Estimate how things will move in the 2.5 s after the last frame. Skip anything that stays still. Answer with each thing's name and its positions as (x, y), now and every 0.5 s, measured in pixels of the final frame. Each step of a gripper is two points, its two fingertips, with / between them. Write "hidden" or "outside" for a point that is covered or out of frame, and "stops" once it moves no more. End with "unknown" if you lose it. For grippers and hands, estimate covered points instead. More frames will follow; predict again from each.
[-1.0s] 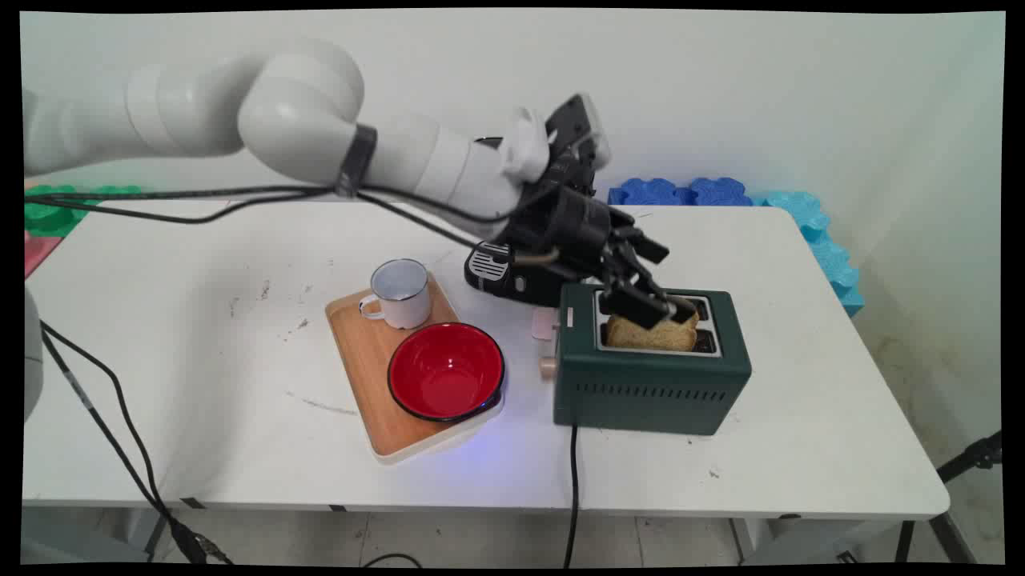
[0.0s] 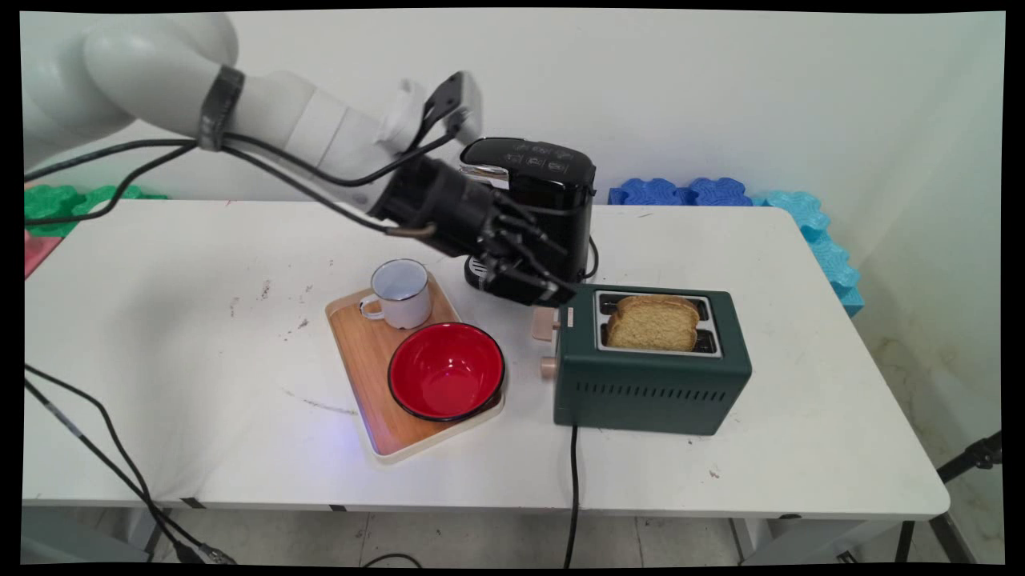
beige toaster lever: (543, 323) (543, 323) (543, 323) (543, 332) (544, 341) (544, 349)
robot gripper: (577, 291)/(567, 256) (536, 301)/(538, 294) (557, 301)/(557, 294) (555, 314)/(555, 307) (552, 327)/(553, 321) (549, 339)/(551, 333)

